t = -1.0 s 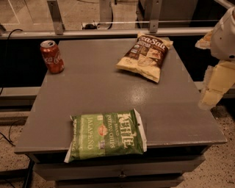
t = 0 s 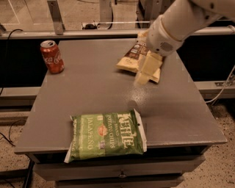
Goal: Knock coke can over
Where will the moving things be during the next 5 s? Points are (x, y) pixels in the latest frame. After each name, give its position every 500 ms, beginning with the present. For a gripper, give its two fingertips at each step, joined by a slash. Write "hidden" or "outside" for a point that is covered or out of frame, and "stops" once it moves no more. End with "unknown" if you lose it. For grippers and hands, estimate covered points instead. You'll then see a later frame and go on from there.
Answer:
red Coca-Cola can: (52, 57) (52, 57) (52, 57) (52, 57) (52, 57) (52, 57) (52, 57) (53, 56) (55, 53) (63, 48) (72, 42)
robot gripper: (139, 84)/(139, 36) (114, 77)/(117, 34) (108, 76)/(112, 33) (86, 74)/(95, 36) (65, 73)/(79, 39) (50, 71)/(68, 41) (43, 70)/(60, 42) (40, 68)/(54, 45) (43, 63)/(51, 50) (54, 56)/(59, 45) (65, 52)/(69, 41)

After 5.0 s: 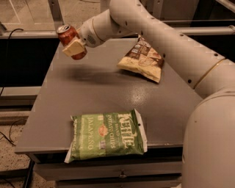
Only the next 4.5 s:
red Coca-Cola can: (72, 42) (83, 41) (92, 46) (96, 55) (91, 65) (86, 71) (83, 76) (80, 80) stops
robot gripper: (65, 52)/(69, 41) (78, 53)/(81, 41) (89, 59)/(91, 47) (94, 67)/(95, 54) (90, 77)/(92, 63) (86, 84)/(88, 69) (84, 89)/(87, 70) (83, 94)/(87, 67) (83, 94)/(88, 54) (92, 85)/(93, 45)

